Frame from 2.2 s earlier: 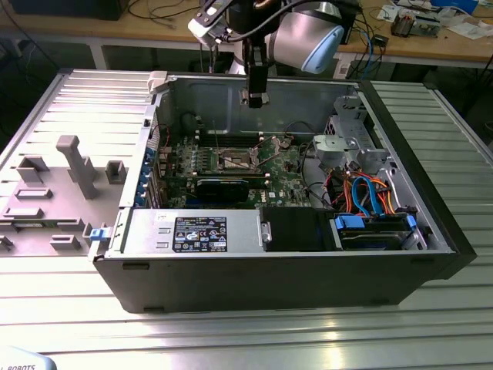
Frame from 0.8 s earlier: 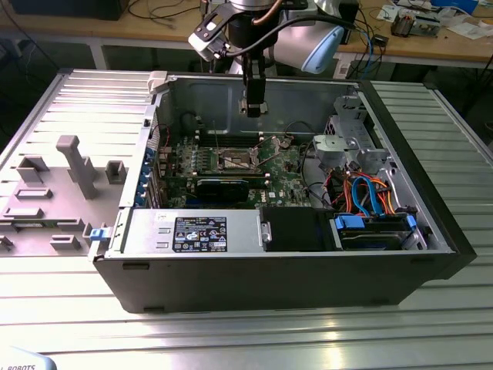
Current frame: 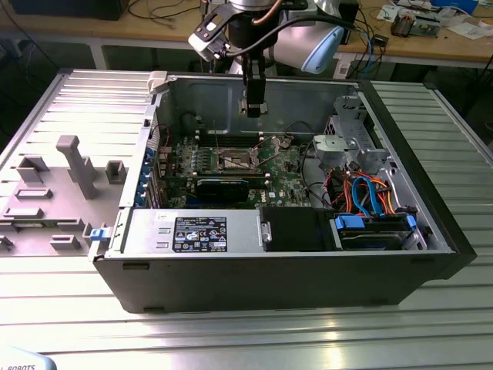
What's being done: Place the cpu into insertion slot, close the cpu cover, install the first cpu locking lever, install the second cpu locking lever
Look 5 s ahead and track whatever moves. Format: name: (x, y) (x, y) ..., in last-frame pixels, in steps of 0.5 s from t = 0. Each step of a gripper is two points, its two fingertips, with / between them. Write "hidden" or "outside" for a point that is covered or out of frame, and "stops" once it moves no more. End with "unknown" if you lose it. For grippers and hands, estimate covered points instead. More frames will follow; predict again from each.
silver CPU chip: (253, 108) (251, 111) (250, 114) (249, 116) (248, 119) (247, 120) (247, 120) (247, 122) (247, 126) (246, 129) (245, 132)
gripper: (253, 116)/(251, 101) (253, 118)/(251, 103) (251, 123)/(250, 108) (249, 127)/(247, 113) (248, 129)/(246, 114) (248, 129)/(246, 114) (248, 129)/(246, 114) (248, 130)/(246, 115) (247, 135)/(245, 120) (247, 138)/(245, 123) (246, 142)/(245, 127)

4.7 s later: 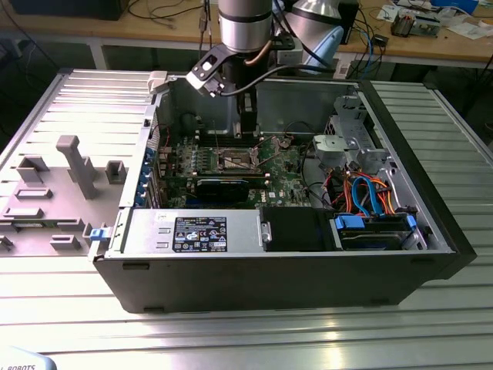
silver CPU chip: (246, 130) (245, 134) (245, 135) (245, 135) (244, 137) (243, 140) (241, 143) (240, 147) (239, 150) stops
gripper: (247, 139)/(245, 124) (246, 143)/(245, 128) (246, 143)/(244, 128) (246, 143)/(245, 128) (246, 144)/(244, 129) (244, 146)/(243, 131) (242, 149)/(241, 134) (240, 152)/(239, 137) (239, 155)/(238, 140) (239, 158)/(238, 143) (237, 160)/(236, 145)

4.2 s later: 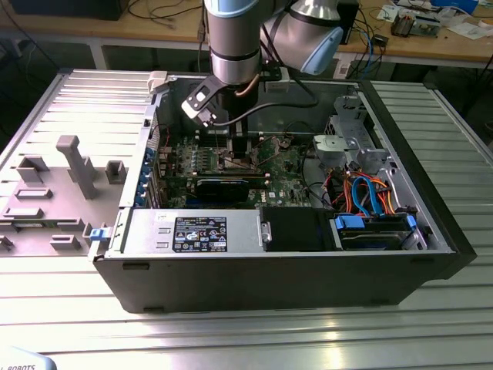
gripper: (239, 156)/(238, 141) (238, 159)/(237, 144) (237, 161)/(236, 146) (237, 163)/(236, 148) (237, 166)/(236, 151) stops

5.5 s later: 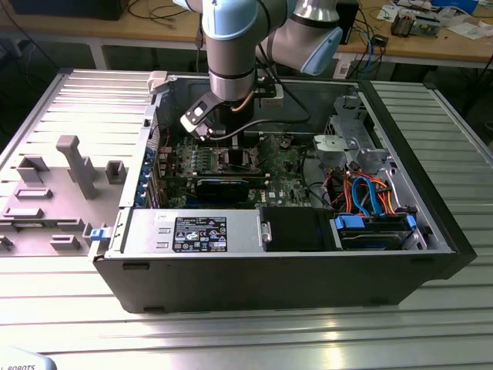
gripper: (236, 168)/(236, 153) (236, 168)/(235, 153) (236, 168)/(235, 153) (236, 169)/(235, 152) (236, 169)/(235, 152) (236, 168)/(235, 151) (236, 165)/(235, 148) (235, 161)/(235, 144) (236, 161)/(235, 145) (235, 157)/(235, 150) (235, 153)/(235, 153)

